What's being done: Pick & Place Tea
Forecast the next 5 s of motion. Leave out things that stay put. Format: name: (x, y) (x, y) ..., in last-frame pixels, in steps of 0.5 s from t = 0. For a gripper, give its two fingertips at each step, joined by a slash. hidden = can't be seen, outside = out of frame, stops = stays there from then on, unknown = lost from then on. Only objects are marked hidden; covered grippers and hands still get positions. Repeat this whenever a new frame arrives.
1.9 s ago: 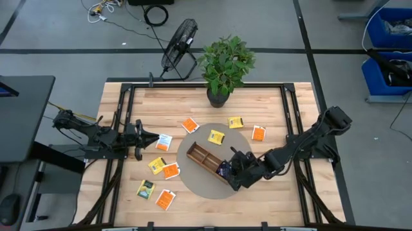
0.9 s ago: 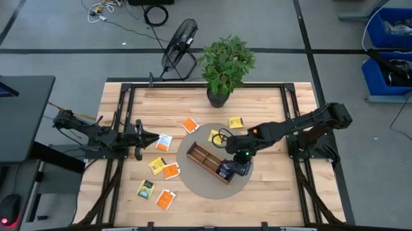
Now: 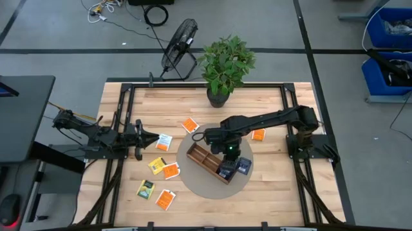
robot's right gripper: (232, 167)/(232, 167) (231, 169)/(231, 169) (230, 163)/(230, 163) (227, 166)/(227, 166) (230, 165)/(230, 165) (227, 165)/(228, 163) (220, 155)/(221, 151) (217, 159)/(218, 155) (227, 158)/(228, 155) (240, 156)/(239, 152) (249, 152)/(248, 149)

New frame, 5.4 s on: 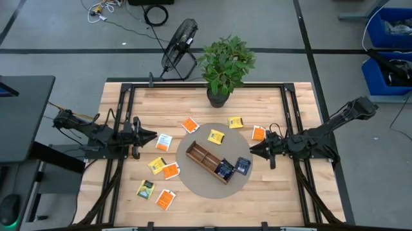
dark blue tea bag: (242, 166) (242, 166) (242, 166) (242, 166) (242, 166) (241, 166) (240, 167) (238, 167) (236, 166) stops
robot's right gripper: (250, 152)/(250, 149) (250, 152)/(250, 149) (252, 156)/(252, 152) (249, 158)/(251, 153) (246, 164)/(250, 158) (244, 166)/(247, 159) (247, 162)/(247, 161) (243, 163)/(243, 162) (240, 168)/(243, 159) (239, 167)/(242, 160) (242, 163)/(242, 163)

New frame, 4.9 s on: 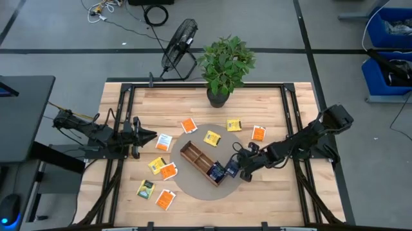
dark blue tea bag: (232, 168) (237, 164) (239, 161) (239, 161) (239, 161) (240, 161) (240, 160) (242, 158) (244, 152) (243, 145) (235, 141)
dark blue tea bag: (216, 173) (224, 169) (227, 167) (227, 167) (226, 167) (226, 167) (226, 167) (230, 166) stops
wooden tea box: (203, 164) (211, 162) (213, 162) (213, 162) (213, 162) (212, 162) (213, 161) stops
round gray mat: (209, 162) (214, 160) (216, 160) stops
robot's right gripper: (241, 164)/(242, 163) (246, 156)/(246, 156) (246, 154)/(246, 154) (243, 168)/(244, 160) (243, 165)/(246, 155) (244, 165)/(246, 157) (247, 160)/(247, 159) (248, 157)/(248, 157) (250, 151)/(250, 151) (247, 145)/(247, 145) (238, 139)/(238, 139)

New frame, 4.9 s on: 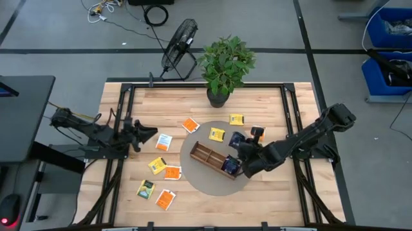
dark blue tea bag: (237, 141) (225, 141) (219, 140) (215, 140) stops
robot's left gripper: (158, 129)/(158, 131) (167, 129)/(167, 134) (175, 129)/(175, 133) (193, 130)/(194, 135) (206, 134)/(208, 139) (211, 138)/(212, 141) (211, 140)/(211, 140) stops
robot's right gripper: (241, 139)/(241, 139) (229, 138)/(229, 138) (222, 137)/(222, 137) (219, 137)/(219, 137) (218, 138)/(218, 138) (218, 138)/(218, 138) (219, 140)/(219, 138) (224, 146)/(225, 137) (222, 146)/(222, 137) (220, 144)/(220, 136) (220, 140)/(220, 138)

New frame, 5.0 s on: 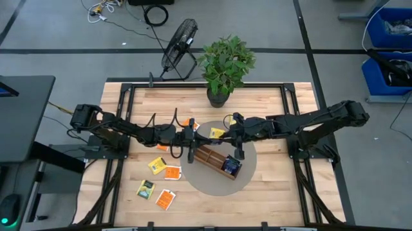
dark blue tea bag: (215, 142) (216, 141) (219, 140) (227, 145) (233, 153) (234, 162) (232, 165) (232, 167) stops
robot's left gripper: (212, 141)/(212, 141) (212, 140)/(212, 141) (207, 133)/(208, 138) (183, 129)/(183, 134) (176, 128)/(175, 133) stops
robot's right gripper: (220, 140)/(220, 138) (220, 139)/(220, 139) (231, 139)/(231, 139) (238, 145)/(238, 145) (239, 153)/(239, 153) (236, 163)/(236, 163) (236, 167)/(236, 167) (235, 170)/(235, 170) (234, 173)/(235, 169) (237, 162)/(240, 157) (250, 144)/(254, 140)

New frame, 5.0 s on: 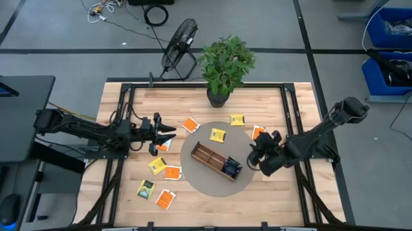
orange tea bag: (259, 133) hidden (259, 133) (259, 133) (259, 133) (259, 133) (259, 133) (259, 133) (259, 132) (254, 129) (250, 126)
robot's right gripper: (250, 144)/(254, 140) (253, 136)/(261, 130) (246, 132)/(253, 126) (248, 132)/(254, 127) (259, 132)/(266, 129) (261, 130)/(269, 128) (261, 131)/(268, 129) (261, 131)/(267, 129) (264, 129)/(264, 129) (258, 126)/(258, 126) (252, 124)/(252, 124)

